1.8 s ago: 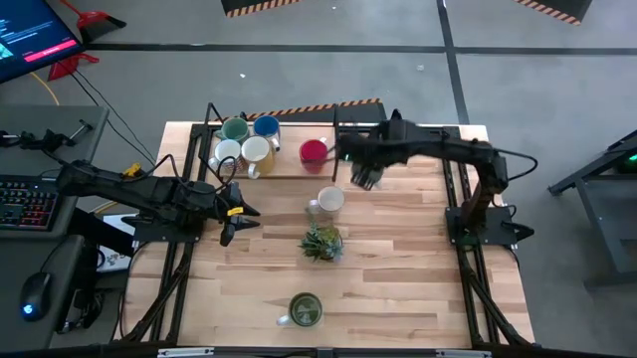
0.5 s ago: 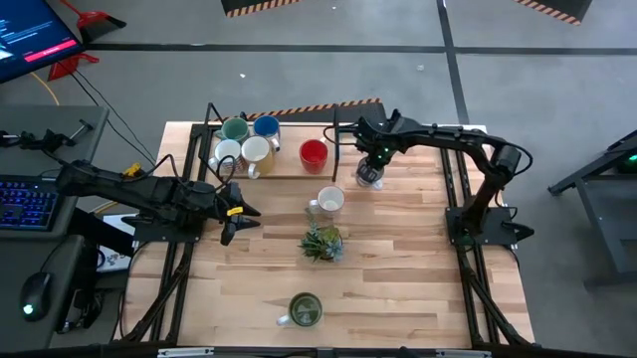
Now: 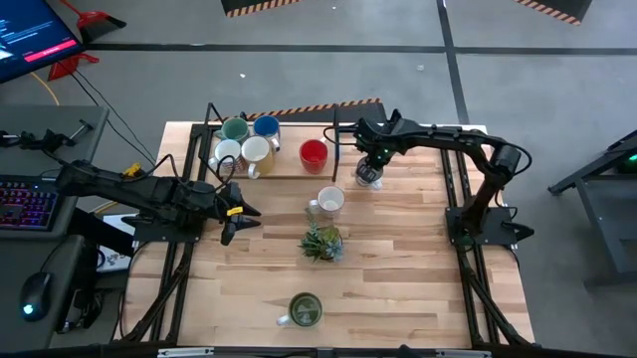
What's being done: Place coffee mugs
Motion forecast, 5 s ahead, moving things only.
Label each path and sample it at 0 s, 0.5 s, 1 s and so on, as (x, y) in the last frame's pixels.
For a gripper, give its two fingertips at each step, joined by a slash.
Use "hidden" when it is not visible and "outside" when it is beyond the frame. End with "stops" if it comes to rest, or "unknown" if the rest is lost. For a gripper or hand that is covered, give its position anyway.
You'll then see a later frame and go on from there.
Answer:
robot's right gripper: (371, 165)/(371, 165) (372, 166)/(372, 166) (372, 170)/(372, 170) (375, 175)/(375, 175) (373, 174)/(375, 172) (372, 174)/(377, 170) (371, 167)/(376, 162) (367, 178)/(372, 172) (345, 196)/(348, 189) (319, 199)/(321, 193) (322, 208)/(324, 201)

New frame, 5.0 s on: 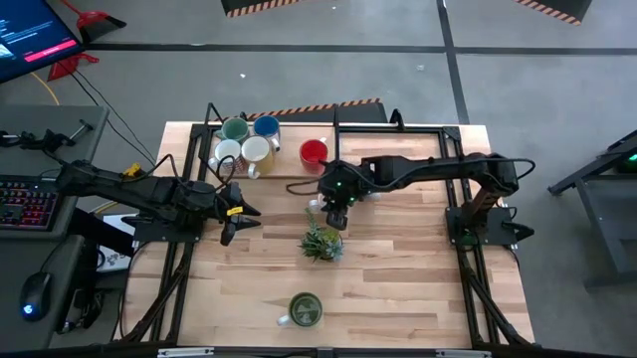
robot's left gripper: (261, 216)/(260, 224) (261, 216)/(260, 224) (261, 216)/(260, 224) (261, 216)/(260, 224) (263, 214)/(262, 222) (265, 213)/(264, 221) (272, 205)/(272, 212) (295, 224)/(294, 232) (301, 268)/(303, 278) (300, 285)/(304, 295) (295, 289)/(299, 299)
robot's right gripper: (322, 208)/(324, 201) (324, 207)/(326, 199) (324, 206)/(326, 199) (325, 225)/(325, 217) (320, 244)/(320, 235) (367, 220)/(367, 211) (385, 217)/(384, 209) (385, 224)/(383, 216) (385, 228)/(384, 221) stops

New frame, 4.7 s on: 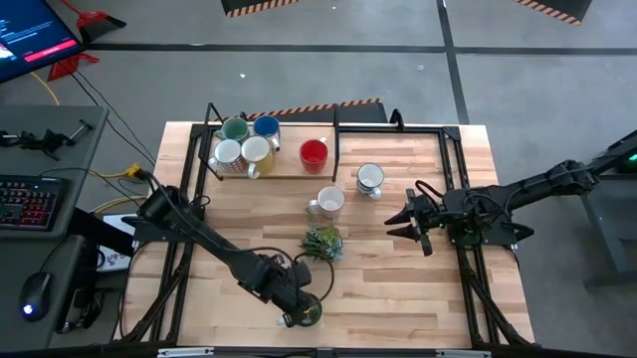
white mug with olive green interior: (304, 310) (304, 310) (304, 310) (304, 310) (304, 310) (304, 312) (302, 312) (298, 309) (286, 296) (270, 277) (280, 228)
robot's left gripper: (294, 289)/(298, 298) (293, 289)/(297, 297) (297, 294)/(302, 303) (302, 288)/(306, 297) (305, 289)/(307, 298) (303, 295)/(305, 304) (299, 287)/(301, 297) (297, 288)/(298, 293) (295, 283)/(295, 283) (273, 260)/(273, 260) (272, 203)/(272, 203)

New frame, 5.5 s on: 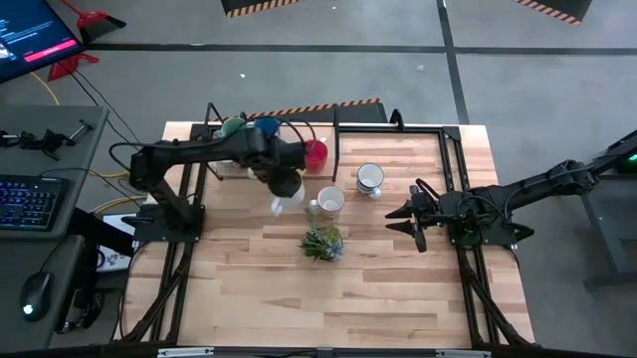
white mug with olive green interior: (288, 193) (288, 184) (287, 175) (287, 173) (289, 169) (292, 164) stops
robot's left gripper: (274, 178)/(274, 178) (273, 170)/(273, 170) (274, 161)/(274, 161) (275, 161)/(275, 161) (276, 153)/(276, 153) (276, 151)/(276, 151) (279, 150)/(279, 150) (279, 152)/(279, 152) (280, 151)/(280, 151) (279, 150)/(281, 151) (283, 143)/(286, 146)

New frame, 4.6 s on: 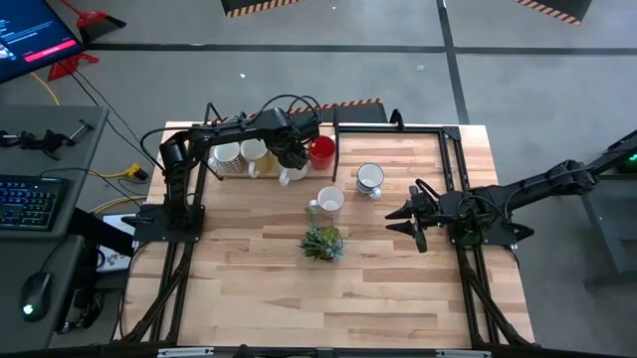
robot's left gripper: (279, 149)/(281, 151) (284, 140)/(287, 143) (284, 154)/(287, 157) (293, 173)/(295, 177) (295, 173)/(297, 177) (296, 172)/(298, 176) (295, 174)/(297, 178) (296, 174)/(298, 178) (293, 170)/(295, 174) stops

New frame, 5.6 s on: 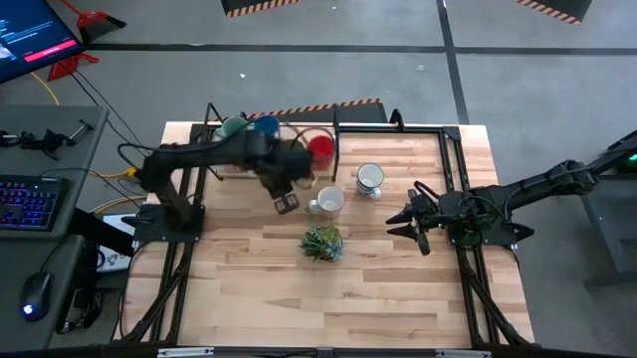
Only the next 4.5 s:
robot's left gripper: (281, 186)/(283, 190) (256, 221)/(257, 226) (272, 221)/(273, 225) (271, 216)/(270, 220) (271, 220)/(270, 224) stops
robot's right gripper: (387, 231)/(386, 224) (383, 211)/(384, 203) (382, 176)/(385, 169) (378, 158)/(383, 152) (370, 166)/(375, 157) (375, 175)/(383, 171) (375, 192)/(384, 189) (374, 193)/(384, 189) (360, 192)/(369, 190) (367, 179)/(377, 179)

